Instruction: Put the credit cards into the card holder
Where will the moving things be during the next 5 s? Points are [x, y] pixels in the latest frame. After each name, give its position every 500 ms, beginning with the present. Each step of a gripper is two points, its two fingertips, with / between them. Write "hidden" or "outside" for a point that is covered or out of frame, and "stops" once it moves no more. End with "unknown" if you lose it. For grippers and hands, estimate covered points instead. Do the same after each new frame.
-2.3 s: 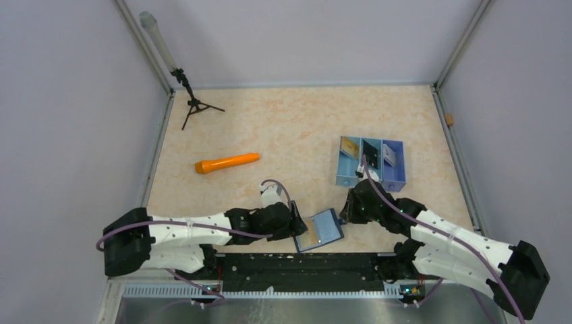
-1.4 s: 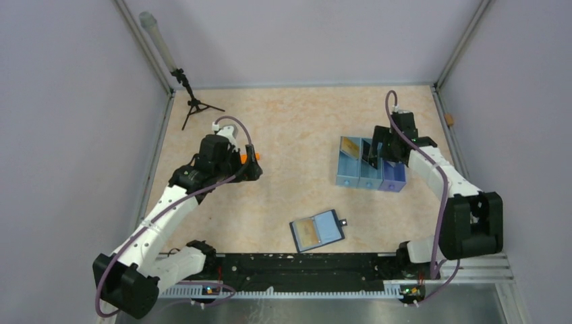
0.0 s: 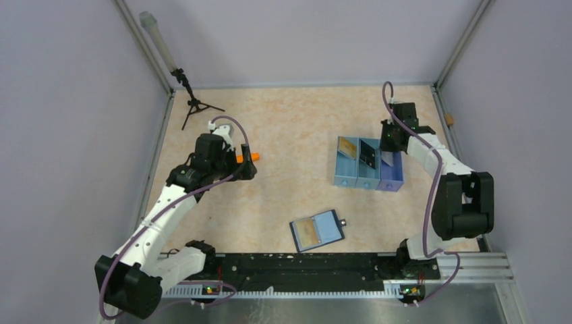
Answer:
silver card with black stripe: [387, 156] [388, 154] [368, 151] [332, 181] [306, 214] [301, 210] [301, 198] [311, 212] [322, 226] stops
robot's left gripper: [230, 172]/[255, 170] [234, 173]/[258, 172] [250, 175]/[271, 178] [284, 198]/[297, 209] [302, 222]/[303, 223] [300, 220]/[300, 220] [303, 208]/[303, 208] [297, 218]/[307, 219] [291, 234]/[306, 233] stops
robot's right gripper: [380, 148]/[382, 148] [392, 145]/[392, 145] [397, 134]/[397, 134] [329, 186]/[329, 186] [310, 204]/[310, 204] [306, 202]/[312, 196] [302, 197]/[302, 196] [308, 202]/[308, 202] [321, 226]/[321, 226] stops

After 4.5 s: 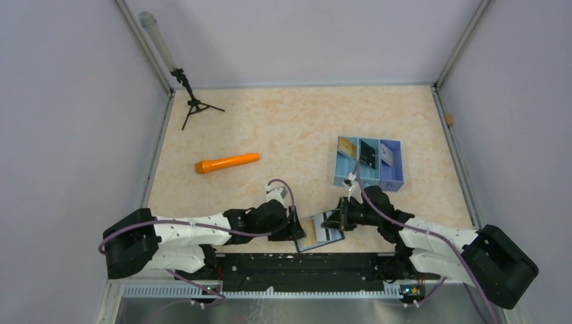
dark blue card holder: [318, 230] [318, 230] [319, 230] [319, 231] [320, 230] [326, 229] [333, 227] stops
robot's left gripper: [289, 235]/[305, 234] [292, 235]/[305, 235] [293, 236]/[304, 235] [293, 236]/[303, 235] [293, 236]/[302, 235] [293, 236]/[302, 235] [292, 235]/[301, 235] [297, 233]/[306, 232] [306, 233]/[313, 232] [311, 234]/[314, 234] [295, 228]/[310, 227]
robot's right gripper: [322, 224]/[322, 224] [322, 226]/[322, 226] [321, 228]/[321, 228] [319, 229]/[319, 229] [312, 229]/[314, 229] [315, 225]/[325, 224] [322, 222]/[335, 219] [332, 220]/[346, 216] [329, 225]/[342, 221] [321, 229]/[329, 227] [320, 219]/[337, 215]

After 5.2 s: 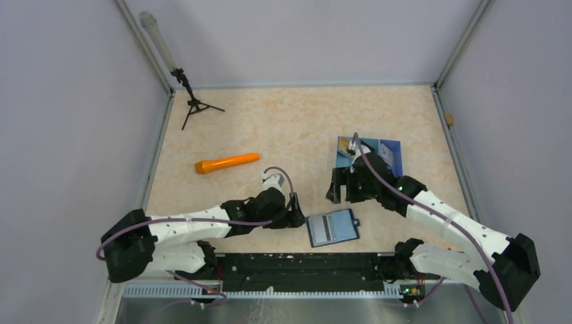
silver card with black stripe: [387, 155] hidden [387, 155] [387, 155] [387, 155] [387, 155] [388, 153] [351, 178] [320, 207] [312, 218] [314, 228]
robot's left gripper: [282, 220]/[304, 219] [252, 171]/[276, 172] [242, 171]/[267, 173] [242, 171]/[266, 173] [242, 171]/[266, 173] [242, 172]/[266, 173] [252, 176]/[274, 177] [288, 194]/[303, 204] [300, 205]/[310, 216] [310, 218]/[310, 218] [312, 228]/[312, 228]
robot's right gripper: [328, 195]/[348, 193] [367, 158]/[389, 160] [372, 149]/[388, 151] [373, 149]/[384, 150] [378, 148]/[381, 148] [386, 145]/[386, 145] [401, 139]/[401, 139] [351, 162]/[351, 162] [318, 206]/[318, 206] [317, 207]/[317, 206] [335, 202]/[352, 199]

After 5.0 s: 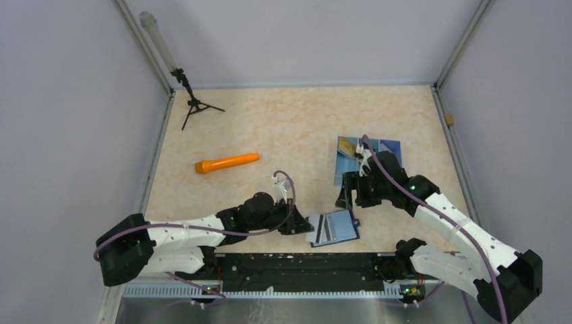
dark blue card holder: [333, 227] [333, 227] [324, 229] [320, 230] stops
silver card with black stripe: [321, 230] [321, 230] [312, 231] [308, 232] stops
robot's right gripper: [337, 204]/[354, 201] [341, 219]/[363, 222] [335, 225]/[349, 227] [340, 226]/[346, 226] stops

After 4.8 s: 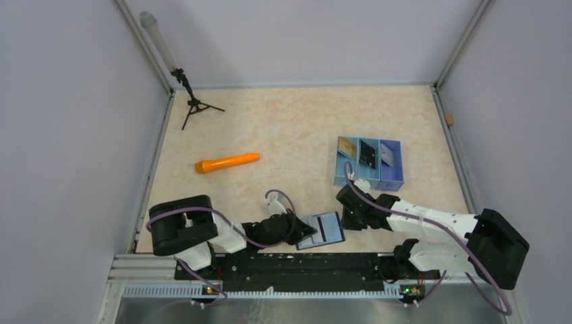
silver card with black stripe: [315, 230] [315, 230] [313, 230] [313, 229] [317, 229] [319, 229] [319, 229] [321, 229] [325, 229] [330, 227] [328, 224]
robot's left gripper: [316, 230]/[316, 230] [316, 229]/[316, 229] [315, 229]/[315, 229] [314, 229]/[314, 229] [317, 230]/[318, 230] [316, 230]/[323, 227] [309, 228]/[320, 225] [313, 230]/[323, 228] [320, 230]/[329, 228] [324, 229]/[332, 228] [324, 226]/[334, 226]

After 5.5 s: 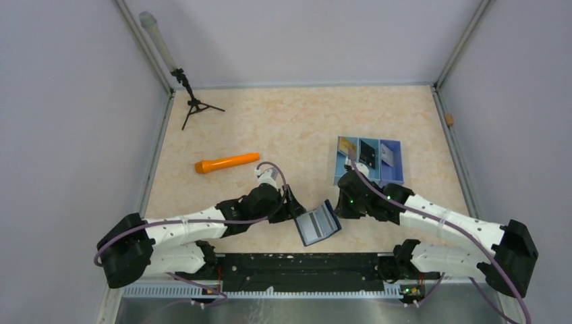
dark blue card holder: [317, 223] [301, 226] stops
silver card with black stripe: [309, 228] [293, 229] [296, 228] [300, 227] [300, 227] [300, 227] [300, 227] hidden hidden hidden hidden
silver card with black stripe: [325, 220] [309, 225] hidden hidden hidden hidden hidden hidden hidden hidden hidden
robot's left gripper: [290, 214]/[305, 210] [277, 224]/[290, 220] [283, 227]/[294, 223] [278, 218]/[291, 212] [264, 217]/[280, 208] [265, 213]/[282, 205] [267, 216]/[286, 210] [273, 220]/[292, 217] [281, 219]/[292, 218] [289, 222]/[293, 222] [288, 222]/[295, 221]
robot's right gripper: [336, 212]/[338, 212] [318, 222]/[319, 222] [304, 215]/[305, 215] [297, 217]/[300, 217] [282, 220]/[300, 215] [317, 209]/[332, 209] [299, 227]/[316, 224] [297, 227]/[314, 224] [296, 227]/[312, 224] [300, 231]/[313, 232] [306, 233]/[306, 233]

